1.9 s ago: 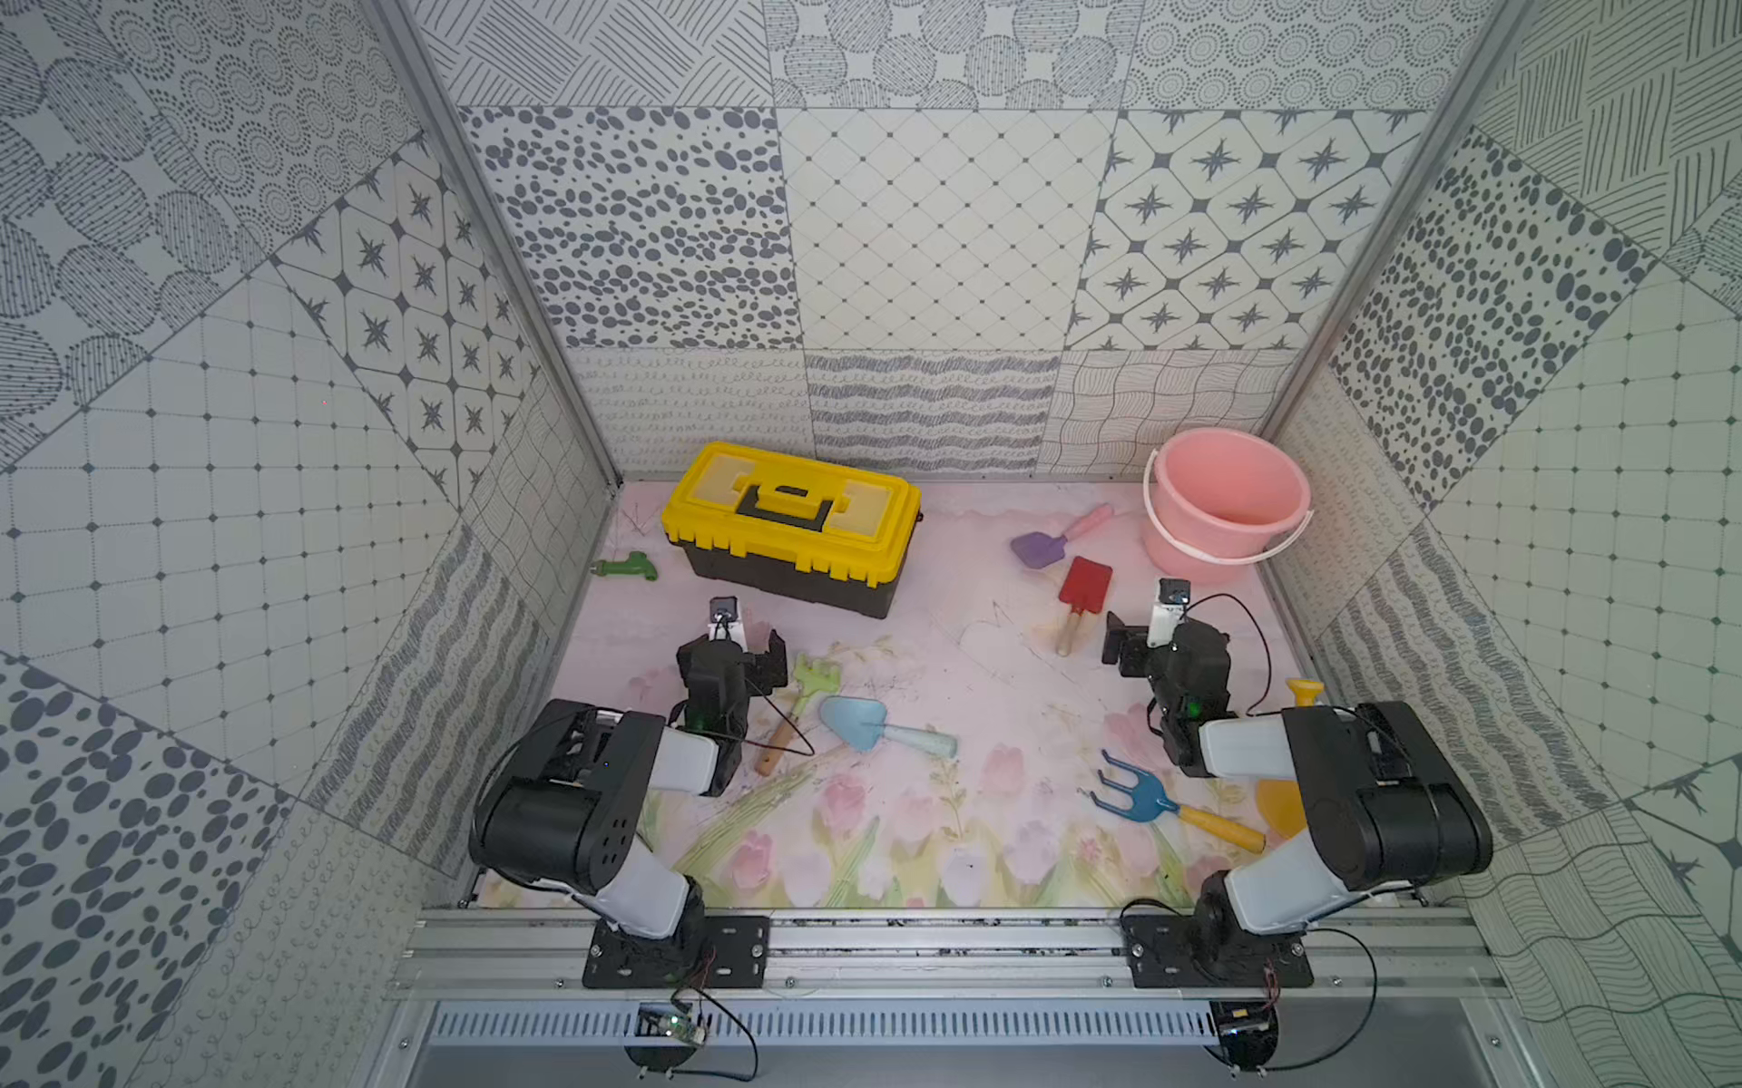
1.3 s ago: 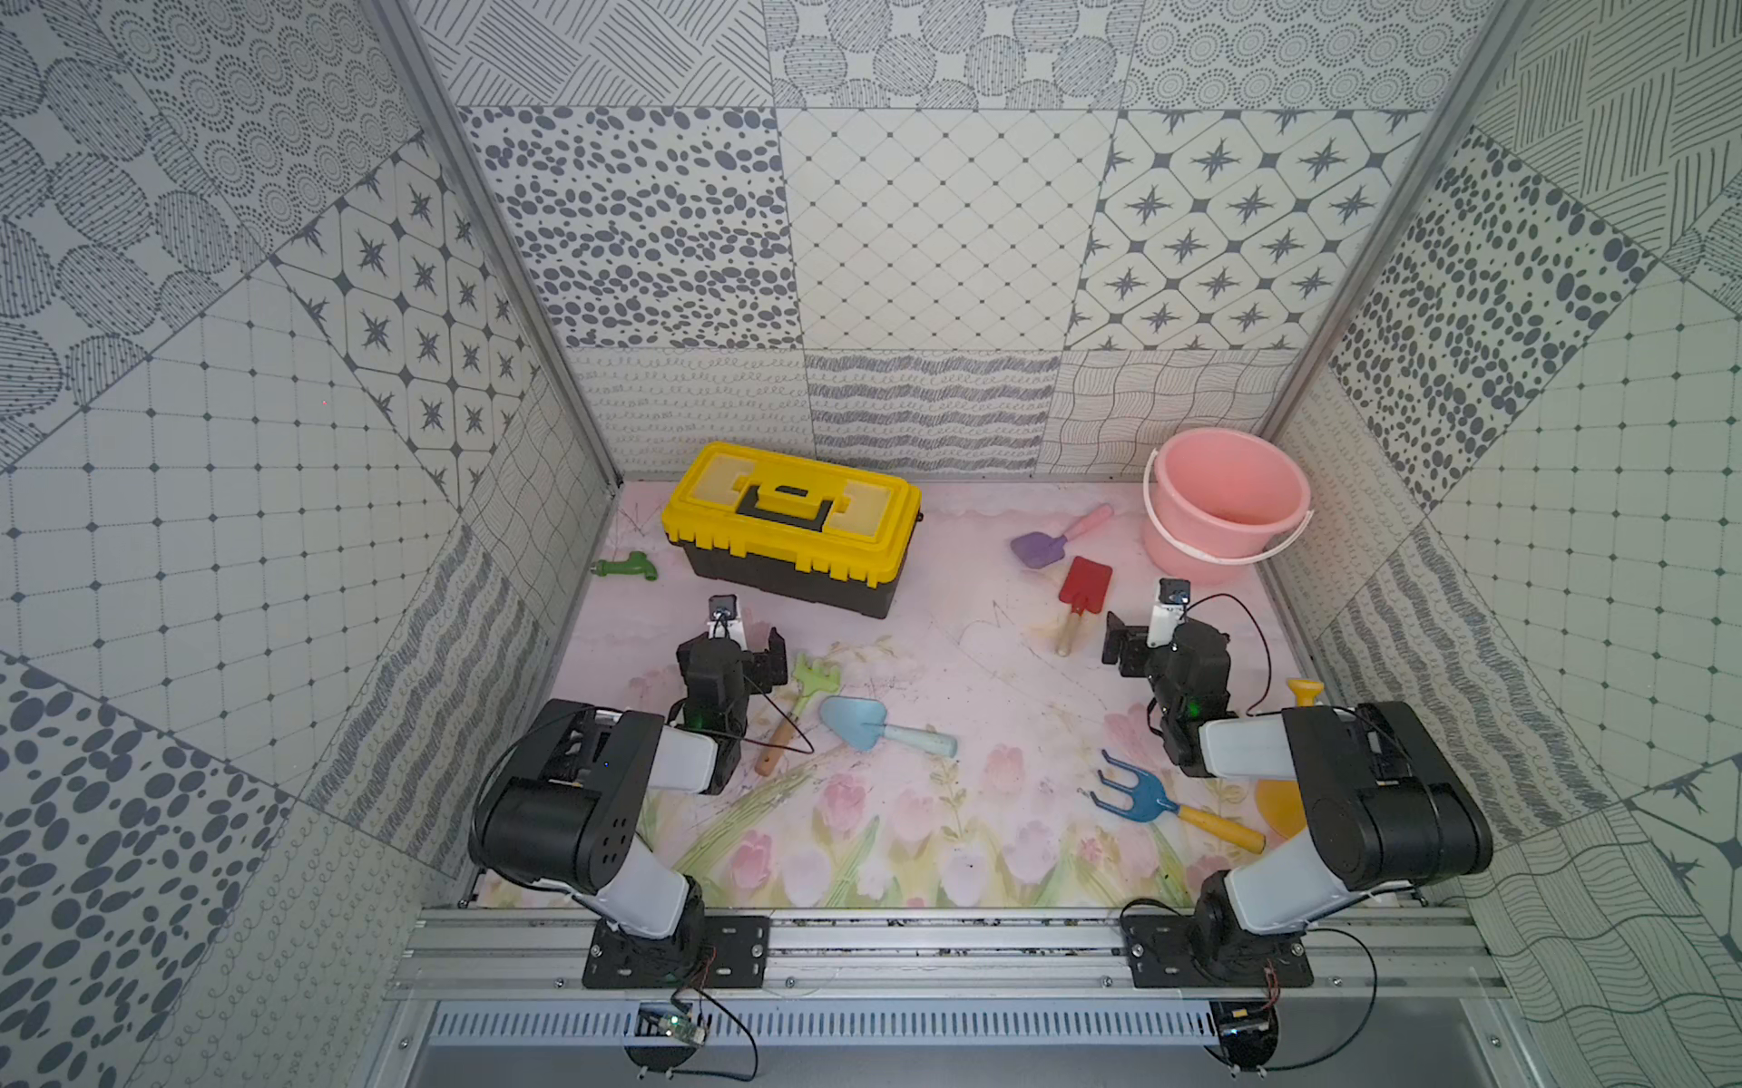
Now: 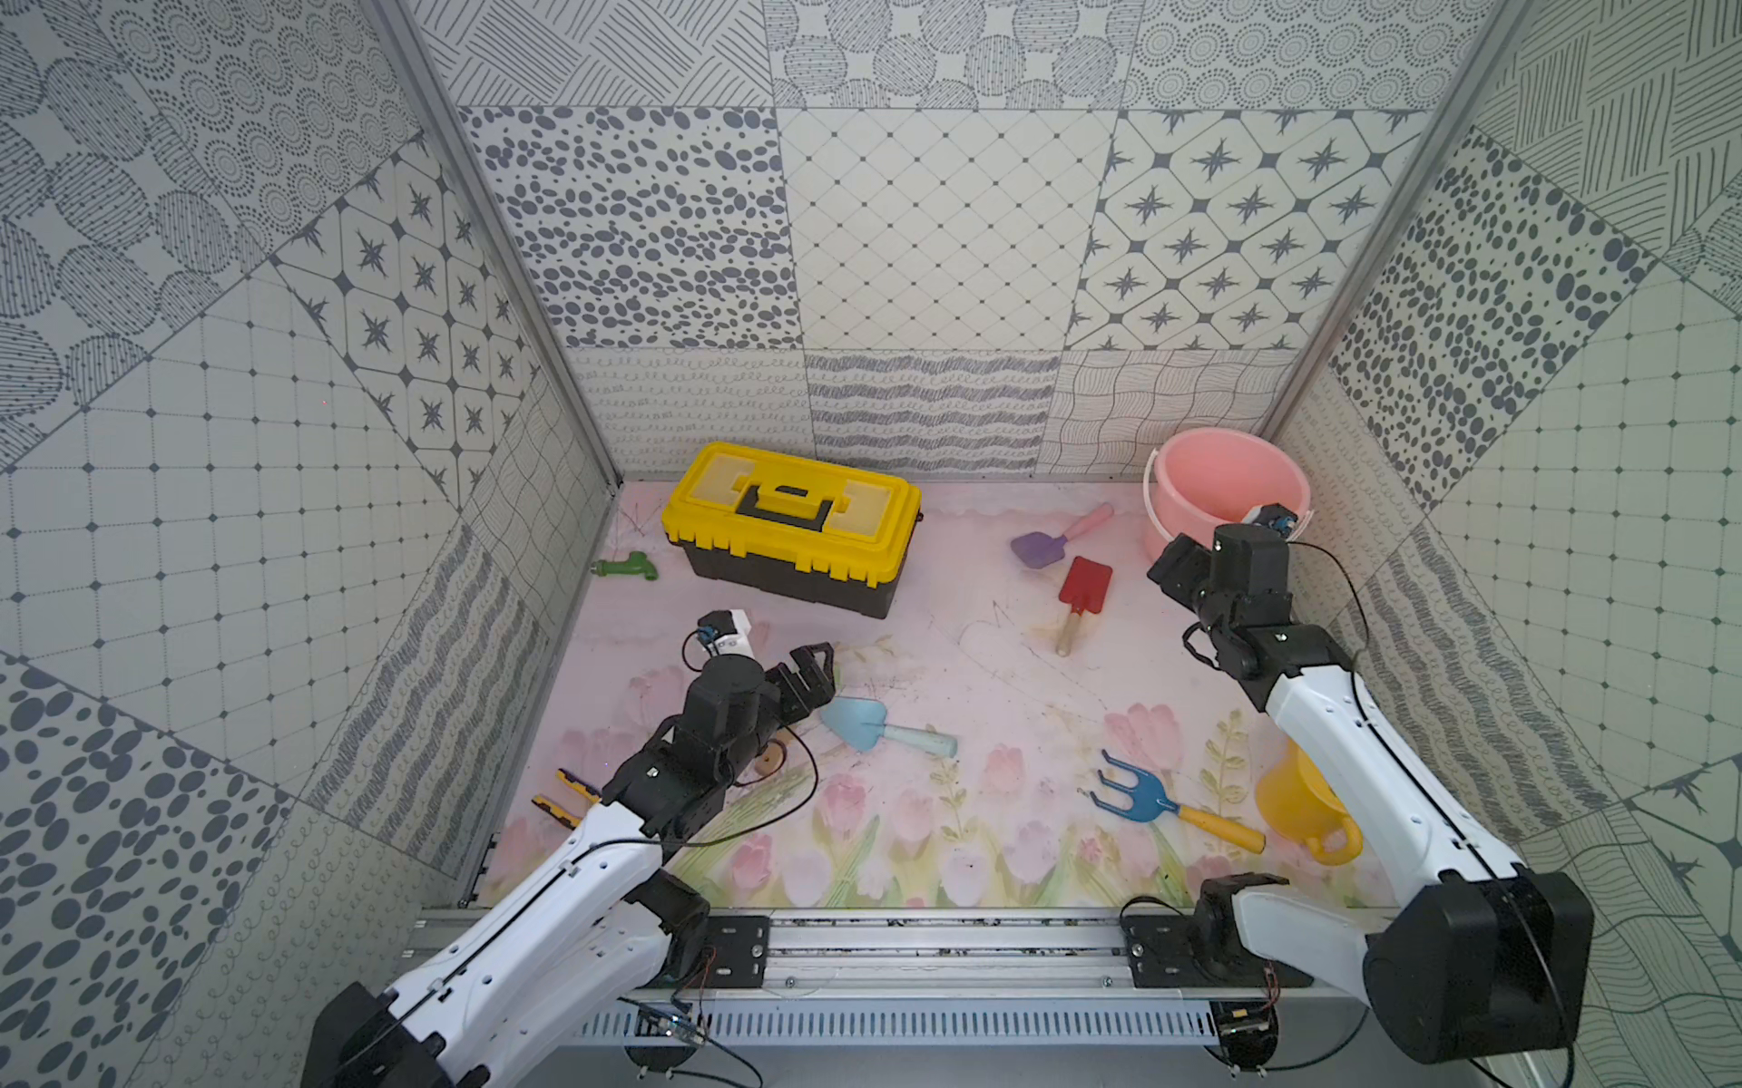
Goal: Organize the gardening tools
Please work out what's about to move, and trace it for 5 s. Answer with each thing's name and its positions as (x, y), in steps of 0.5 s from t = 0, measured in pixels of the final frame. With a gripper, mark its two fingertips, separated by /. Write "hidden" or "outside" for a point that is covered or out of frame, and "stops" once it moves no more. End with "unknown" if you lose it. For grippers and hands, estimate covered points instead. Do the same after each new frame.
pink bucket: (1222, 503) (1214, 510) (1204, 502) (1192, 473) (1181, 444) (1142, 434) (1107, 443) (1098, 478) (1095, 527) (1092, 577) (1045, 553)
red shovel with wooden handle: (1081, 598) (1081, 598) (1081, 598) (1081, 598) (1081, 598) (1081, 598) (1081, 598) (1076, 627) (1067, 674) (1059, 721) (1051, 740)
purple shovel with pink handle: (1056, 539) (1056, 539) (1056, 539) (1056, 539) (1056, 539) (1056, 539) (1056, 539) (1054, 565) (1051, 609) (1048, 653) (1034, 675)
robot's left gripper: (773, 669)/(826, 645) (811, 695)/(867, 682) stops
robot's right gripper: (1170, 545)/(1226, 581) (1182, 463)/(1227, 485) (1156, 461)/(1198, 473) (1161, 482)/(1170, 483) (1110, 473)/(1122, 472) (1053, 417)/(1064, 415) (1022, 445)/(1032, 443) (1024, 472)/(1034, 469) (1020, 521)/(1030, 518) (1000, 591)/(1011, 587) (961, 551)/(971, 546)

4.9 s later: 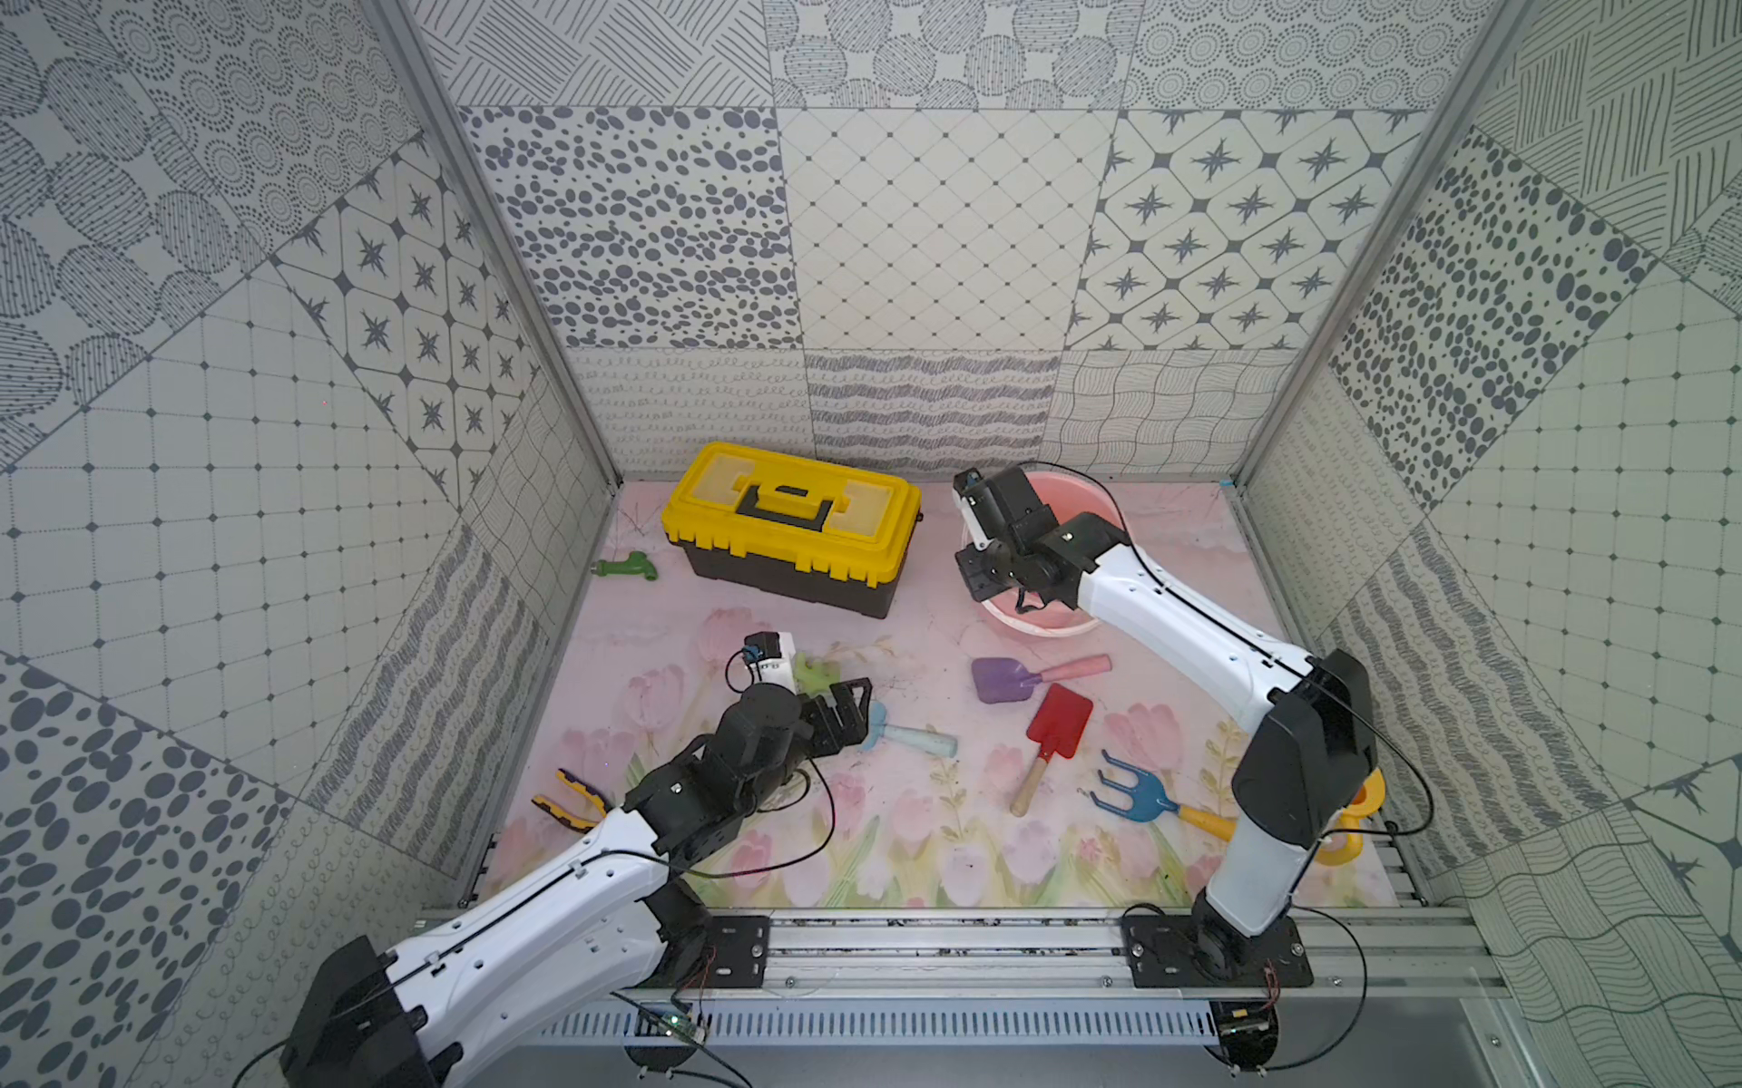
pink bucket: (1051, 552) (1023, 554) (1006, 555) stops
yellow watering can: (1320, 786) (1320, 786) (1320, 786) (1320, 786) (1316, 786) (1291, 763) (1238, 704) (1185, 646) (1145, 601) (1142, 590) (1134, 578)
robot's left gripper: (810, 691)/(868, 679) (810, 691)/(867, 679) (809, 691)/(867, 679) (813, 692)/(870, 681) (844, 697)/(899, 694) (853, 702)/(908, 703) stops
robot's right gripper: (974, 563)/(985, 558) (942, 557)/(954, 550) (976, 558)/(1021, 541) (1155, 607)/(1232, 629) (1240, 684)/(1314, 741) (1286, 720)/(1344, 791) (1252, 660)/(1302, 719) (1157, 578)/(1208, 623) (1099, 540)/(1154, 576) (1146, 587)/(1205, 621) (1120, 594)/(1167, 616)

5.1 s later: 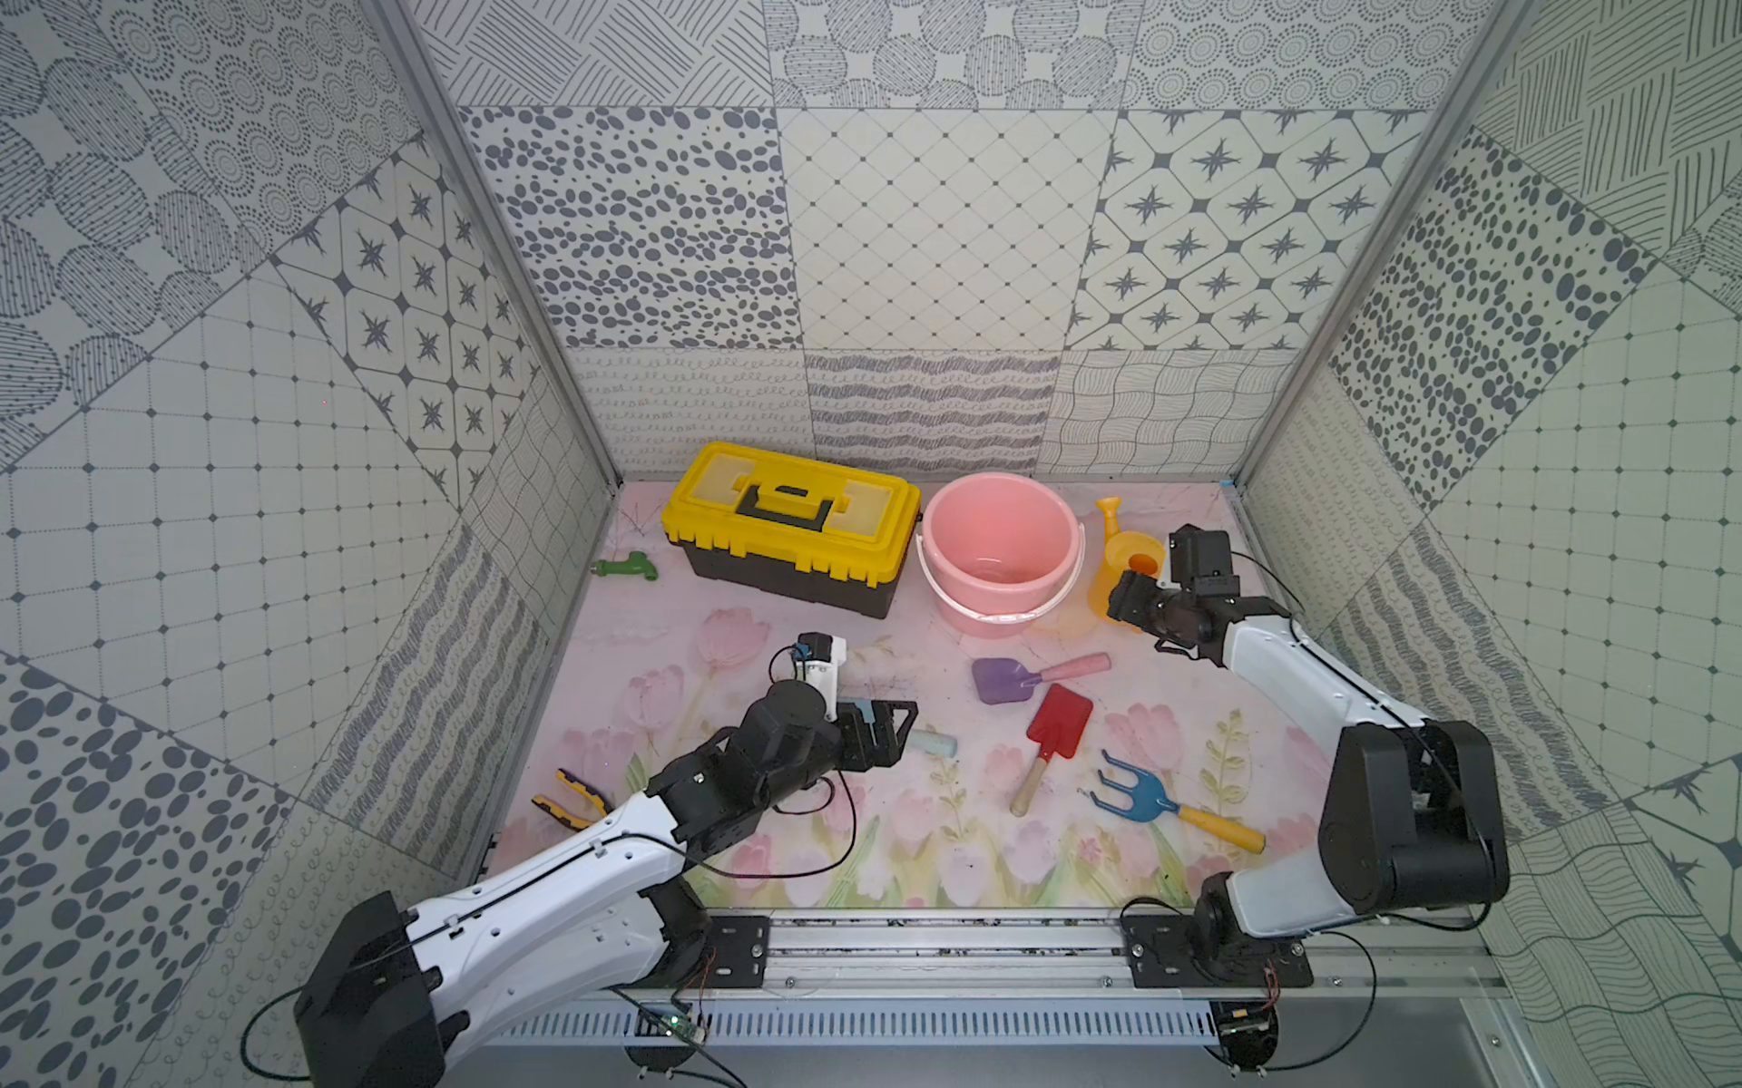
red shovel with wooden handle: (1051, 740) (1051, 740) (1051, 740) (1049, 741) (1048, 742) (1050, 741) (1062, 703) (1067, 631) (1021, 626) (1037, 617) (1062, 522)
robot's left gripper: (859, 700)/(915, 702) (859, 700)/(915, 702) (859, 700)/(915, 702) (861, 699)/(917, 701) (862, 699)/(919, 701) (861, 696)/(917, 698) (859, 695)/(916, 697) (886, 677)/(940, 680) (992, 626)/(1017, 629) (1025, 603)/(1029, 604) (1049, 504)/(1054, 507)
robot's right gripper: (1110, 595)/(1156, 614) (1112, 595)/(1157, 612) (1132, 610)/(1169, 624) (1071, 626)/(1117, 639) (1026, 747)/(1074, 755) (1024, 787)/(1057, 794) (1056, 780)/(1073, 785) (1061, 706)/(1078, 704) (1028, 703)/(1044, 696) (1008, 709)/(1057, 688) (1025, 699)/(1094, 680)

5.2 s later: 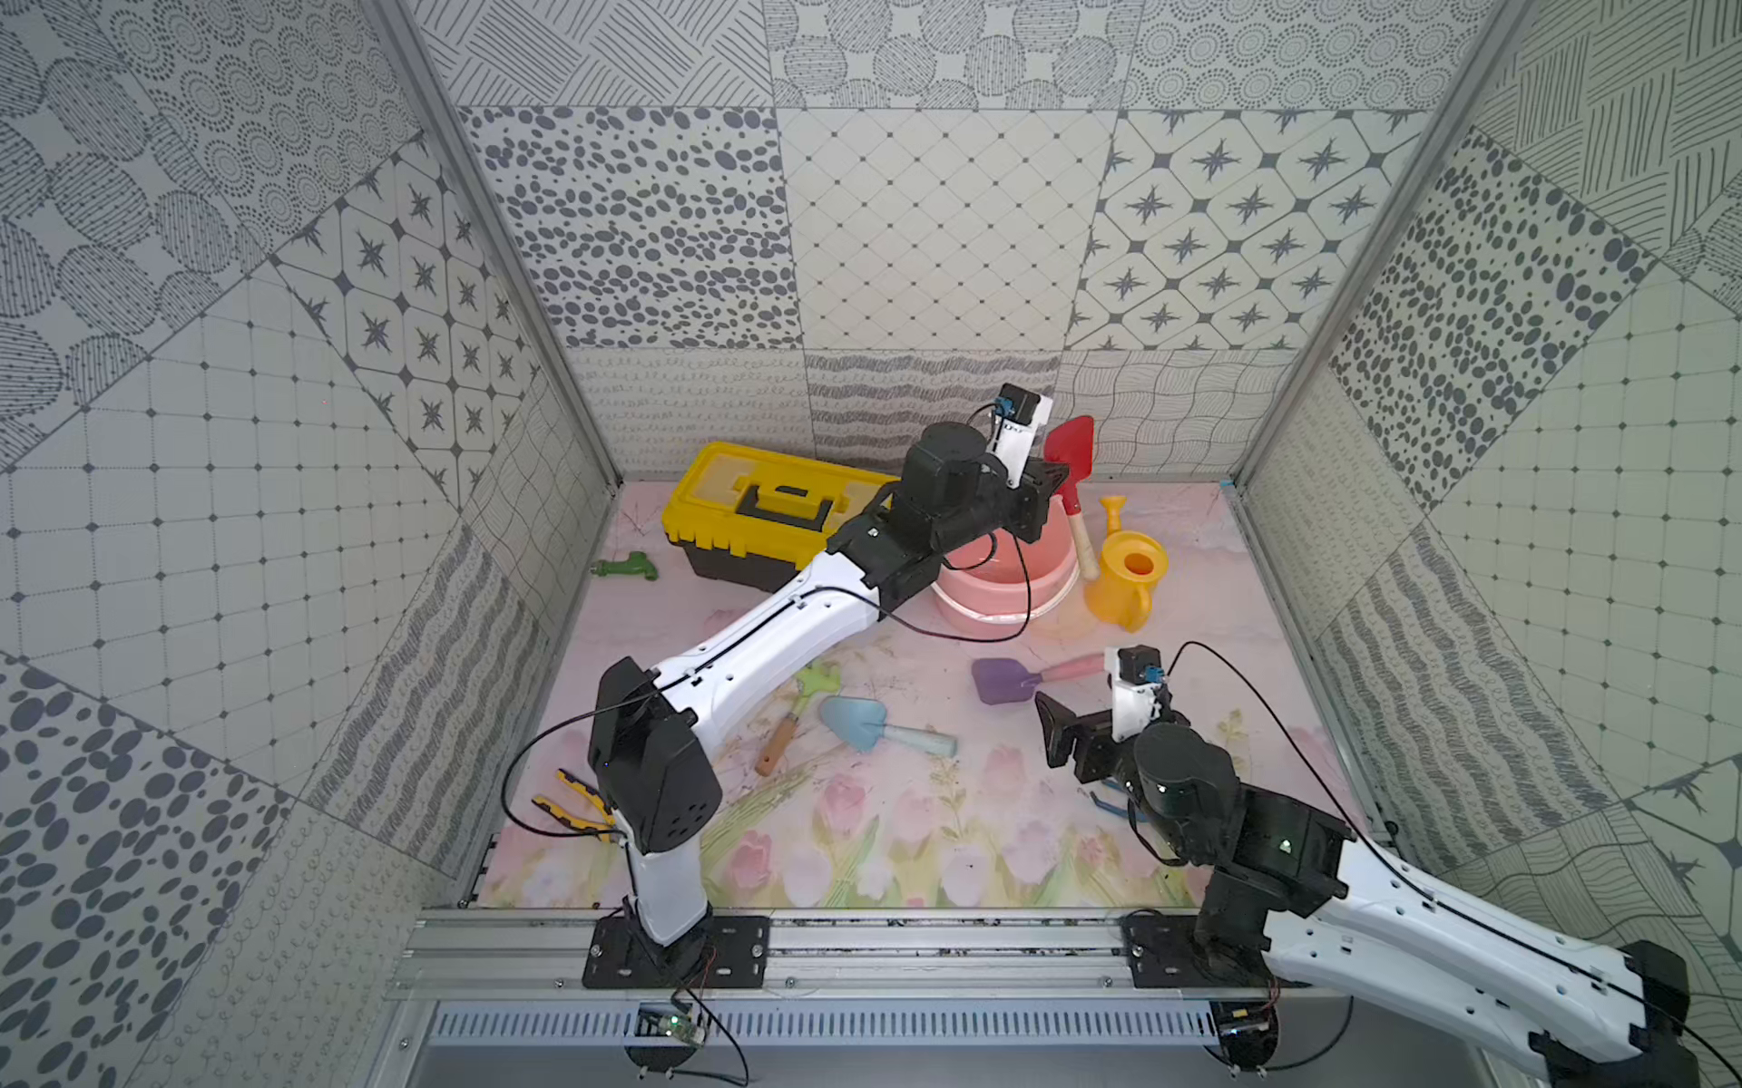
red shovel with wooden handle: (1072, 484) (1022, 478) (1002, 514) (991, 544) stops
blue hand rake with yellow handle: (1170, 813) (1170, 813) (1170, 813) (1170, 813) (1170, 811) (1170, 808) (1162, 810) (1140, 819) hidden (1103, 792) (1095, 789)
robot's left gripper: (1056, 462)/(1061, 465) (1006, 449)/(1012, 452) (993, 492)/(998, 494) (973, 486)/(1011, 506) (958, 527)/(1008, 533) (926, 664)/(975, 670) (919, 686)/(968, 695) stops
robot's right gripper: (1037, 695)/(1107, 680) (1057, 687)/(1129, 678) (1059, 684)/(1132, 678) (1059, 683)/(1131, 678) (1070, 676)/(1141, 678) (1105, 698)/(1169, 728) (1113, 747)/(1168, 793) (1064, 750)/(1125, 782) (1025, 795)/(1091, 810) (970, 732)/(1033, 744) (1046, 726)/(1112, 746)

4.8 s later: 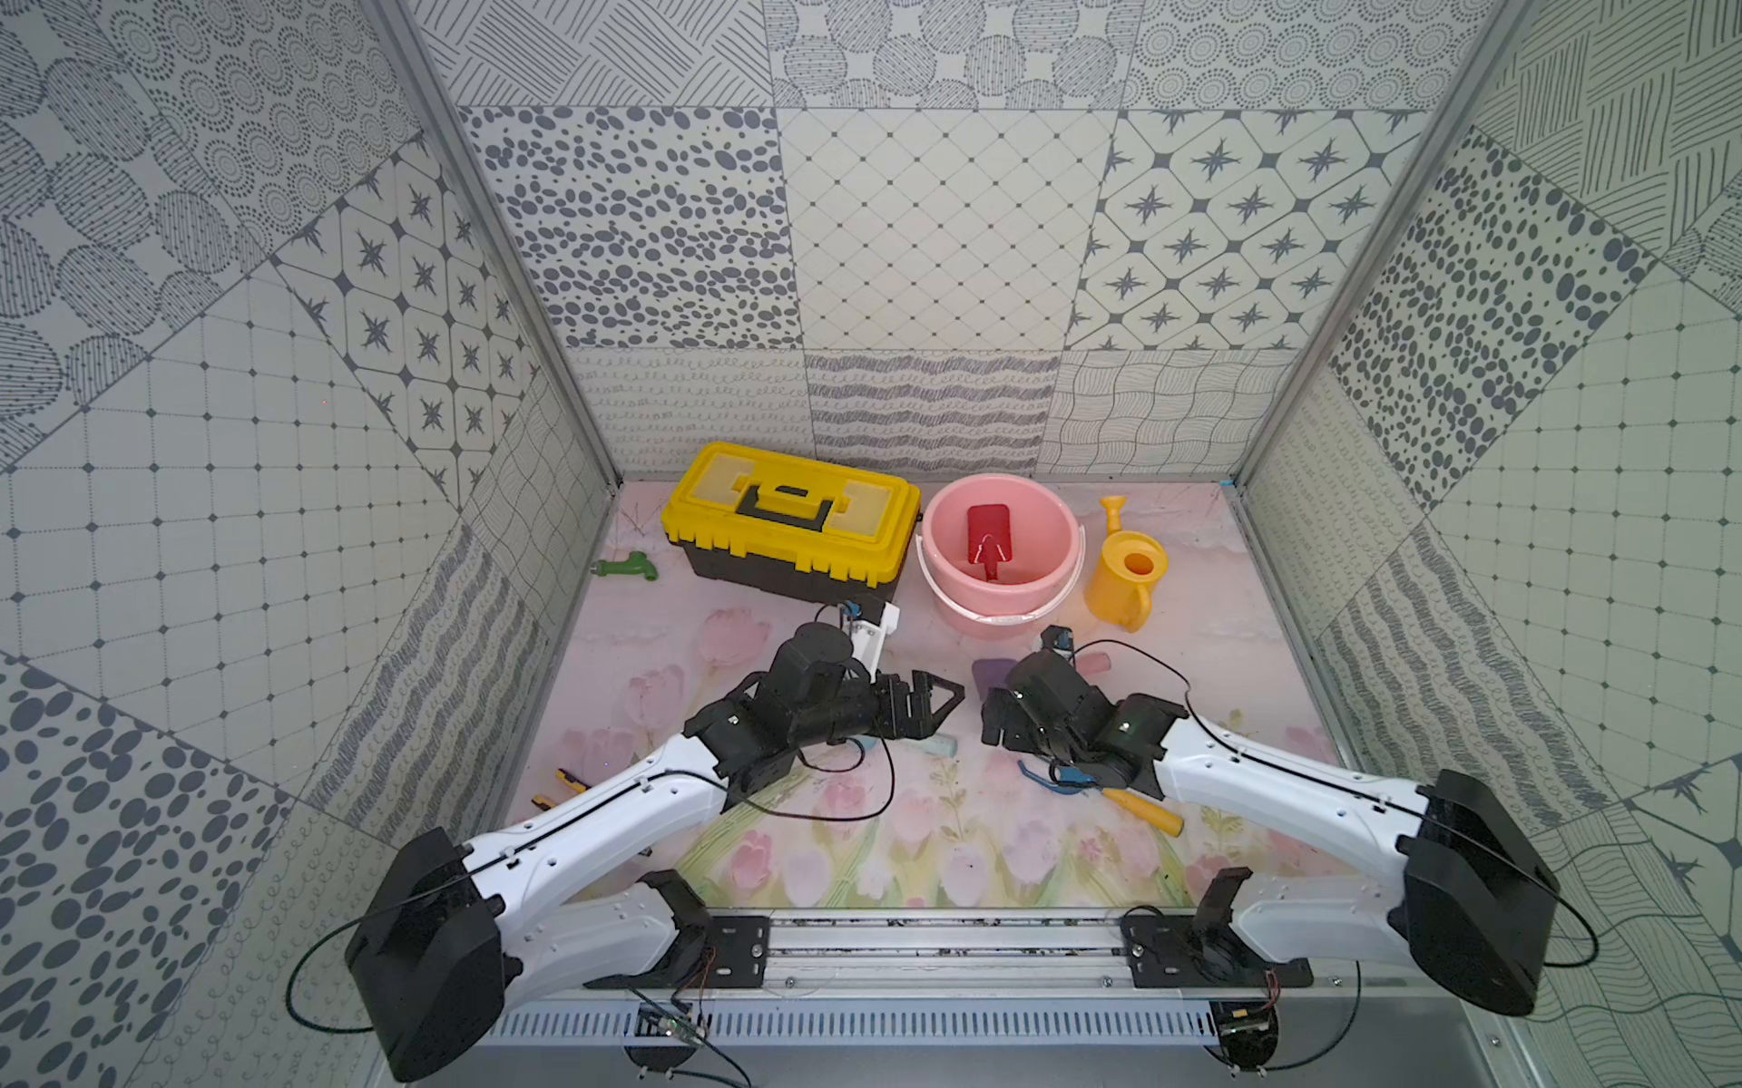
blue hand rake with yellow handle: (1097, 783) (1092, 797) (1084, 828) (1074, 821) (1055, 746) (1021, 710) (1021, 702) (1018, 699) (1016, 704) (1016, 703) (1022, 676)
robot's left gripper: (913, 680)/(963, 688) (913, 681)/(963, 689) (913, 681)/(964, 689) (914, 683)/(964, 690) (927, 681)/(973, 685) (979, 672)/(998, 675) (1000, 652)/(1008, 654) (995, 647)/(1002, 649) (992, 643)/(1001, 646) (996, 645)/(999, 646) (994, 619)/(995, 619)
robot's right gripper: (986, 708)/(1052, 718) (1068, 784)/(1136, 806) (1042, 813)/(1088, 817) (1061, 810)/(1071, 810) (1036, 702)/(1044, 702) (990, 687)/(996, 685) (987, 681)/(992, 678) (984, 677)/(988, 674) (977, 686)/(981, 683) (974, 693)/(992, 680) (989, 691)/(1024, 676)

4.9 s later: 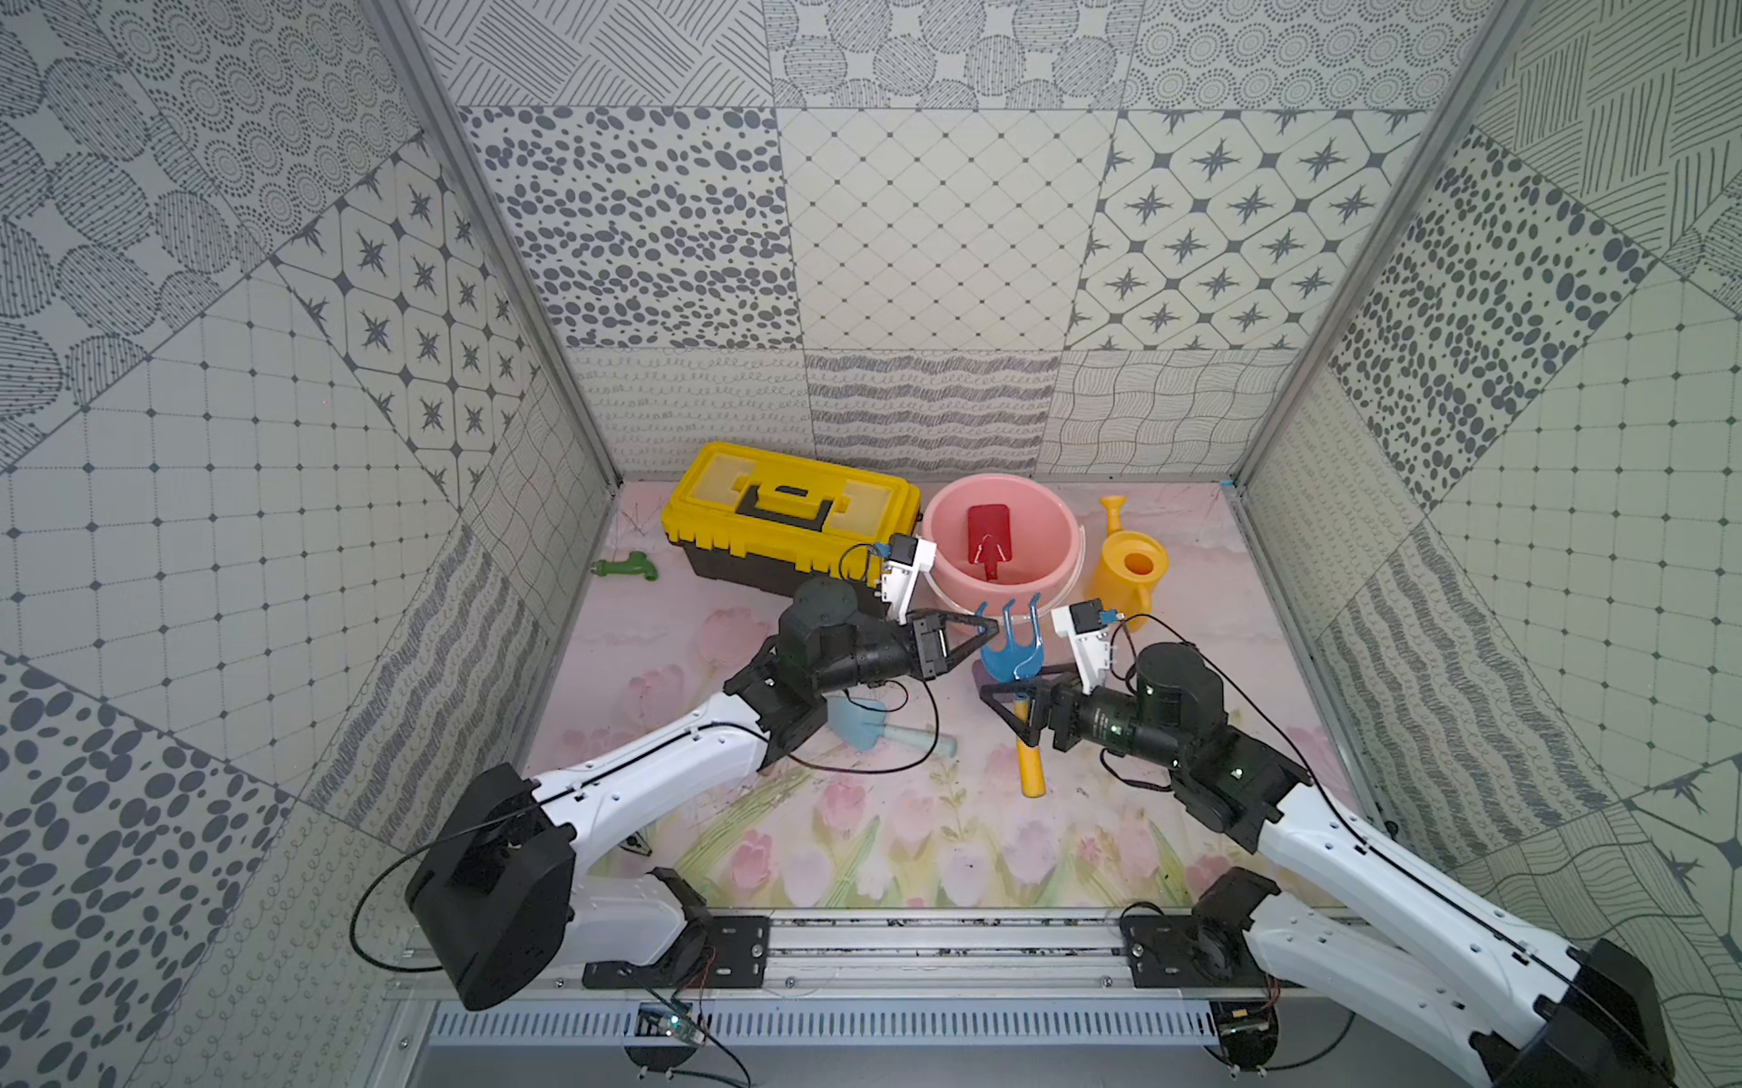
blue hand rake with yellow handle: (1021, 691) (1026, 617) (1032, 520) (1016, 463) (1004, 471) (989, 520) (987, 533) stops
robot's left gripper: (993, 626)/(994, 626) (1000, 560)/(1002, 560) (1013, 470)/(1015, 471) (998, 397)/(1000, 398) (993, 415)/(996, 416) (990, 464)/(1004, 470) (979, 458)/(1011, 465) (935, 584)/(969, 568) (917, 655)/(950, 634) stops
robot's right gripper: (983, 691)/(1016, 676) (1029, 677)/(1074, 662) (1040, 684)/(1091, 674) (1039, 684)/(1091, 675) (1039, 683)/(1092, 676) (1037, 683)/(1091, 677) (1035, 683)/(1091, 680) (1039, 683)/(1102, 687) (1052, 643)/(1112, 661) (1033, 624)/(1082, 641) (1026, 646)/(1073, 663)

